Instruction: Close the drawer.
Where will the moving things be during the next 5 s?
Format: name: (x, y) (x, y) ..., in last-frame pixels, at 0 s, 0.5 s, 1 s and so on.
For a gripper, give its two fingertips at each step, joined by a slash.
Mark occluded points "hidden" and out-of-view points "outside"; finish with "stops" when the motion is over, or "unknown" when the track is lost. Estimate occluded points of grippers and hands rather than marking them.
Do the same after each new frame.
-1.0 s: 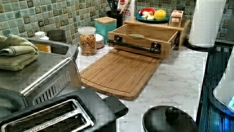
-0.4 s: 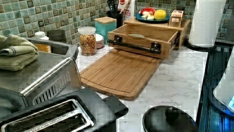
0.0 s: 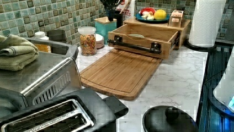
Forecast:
wooden drawer with black handle: (144, 39) (144, 39) (144, 39) (144, 39) (144, 39) (144, 39) (147, 37) (152, 33) (155, 31) stops
black robot gripper: (110, 21)/(112, 21) (112, 32)/(114, 32) (114, 44)/(117, 43) (117, 48)/(119, 47) (120, 51)/(123, 51) (124, 55)/(127, 55) (130, 52)/(133, 52) (138, 46)/(140, 46) (142, 41)/(145, 41) stops

